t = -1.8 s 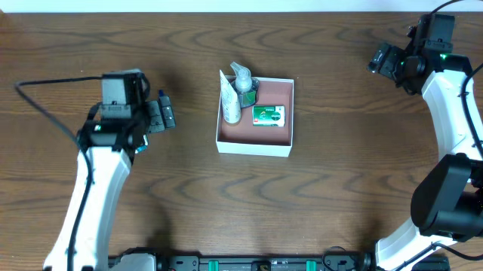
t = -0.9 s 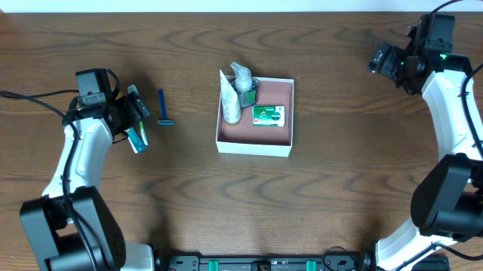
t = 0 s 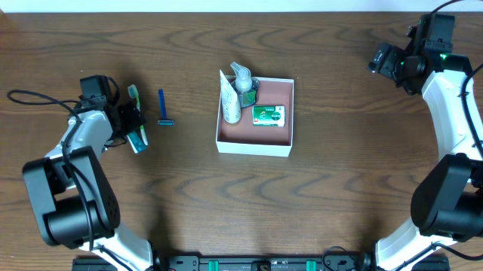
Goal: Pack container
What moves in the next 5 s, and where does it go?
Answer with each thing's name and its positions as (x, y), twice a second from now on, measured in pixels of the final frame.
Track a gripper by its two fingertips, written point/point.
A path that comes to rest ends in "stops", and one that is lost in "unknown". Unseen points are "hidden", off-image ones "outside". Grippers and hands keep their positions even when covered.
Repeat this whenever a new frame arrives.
toothpaste tube: (132, 135) (126, 142) (128, 145) (145, 112) (187, 101) (250, 95) (267, 97) (283, 123) stops
robot's left gripper: (107, 139)/(135, 120) (120, 139)/(128, 134) (124, 140)/(129, 137) (111, 89)/(116, 85) (188, 100)/(194, 100) (249, 94)/(254, 96) (265, 96)/(273, 97) (268, 93)/(283, 95) (226, 61)/(246, 63) (132, 71)/(155, 64) (123, 106)/(143, 98)

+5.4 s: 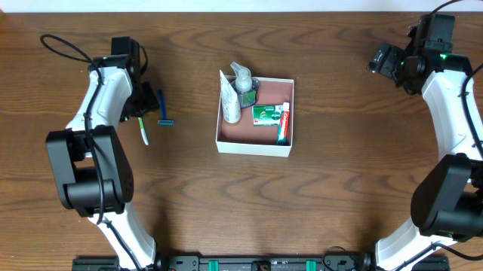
green and white toothbrush: (139, 114) (139, 114) (139, 114) (141, 114) (142, 117) (165, 104) (203, 78) (244, 78) (263, 103) (266, 117) (266, 117)
robot's left gripper: (129, 116)/(148, 109) (132, 118)/(150, 111) (131, 117)/(150, 110) (135, 120)/(150, 114) (142, 119)/(143, 119) (129, 89)/(130, 89) (184, 70)/(185, 70) (243, 82)/(244, 82) (264, 105)/(265, 105) (263, 101)/(280, 100) (270, 68)/(290, 68)

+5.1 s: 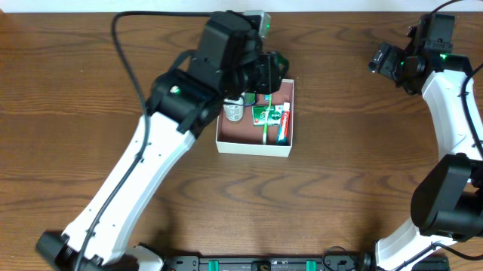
blue razor: hidden (164, 108) (164, 108) (164, 108) (164, 108) (160, 109) (157, 110) (162, 103) (164, 80) (204, 68) (236, 82)
robot's left gripper: (265, 64)/(285, 65) (150, 59)/(172, 54) (141, 88)/(159, 83) (146, 106)/(162, 102) (150, 117)/(166, 113) (152, 120)/(168, 116) (162, 117)/(166, 116) (165, 118)/(166, 118) (151, 82)/(152, 82) (191, 72)/(192, 72) (258, 98)/(259, 98)

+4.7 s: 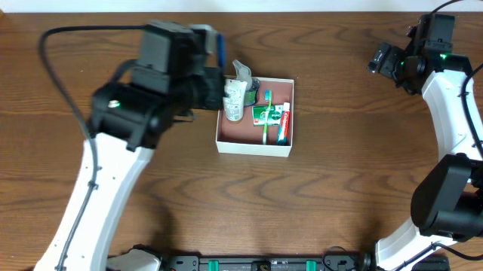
blue razor: (220, 63) (246, 95) (272, 126) stops
robot's left gripper: (223, 82)/(224, 82) (270, 105)/(271, 105) (266, 108)/(283, 111) (264, 102)/(283, 105) (152, 85)/(189, 82) (109, 101)/(159, 89) (101, 119)/(152, 108) (64, 97)/(116, 80) (100, 123)/(149, 125) (130, 144)/(170, 147) (133, 152)/(171, 152)

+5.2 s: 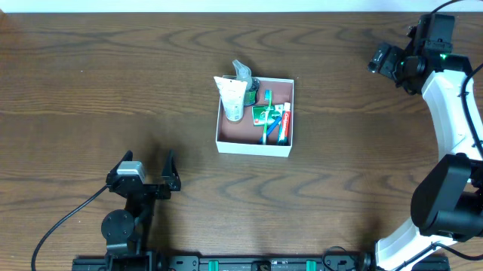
robot's right gripper: (374, 60)/(406, 77) (374, 60)/(406, 77) (371, 47)/(406, 63) (396, 44)/(445, 56) (365, 117)/(408, 118) (349, 144)/(392, 139) (349, 153)/(390, 149) (352, 152)/(394, 149) stops

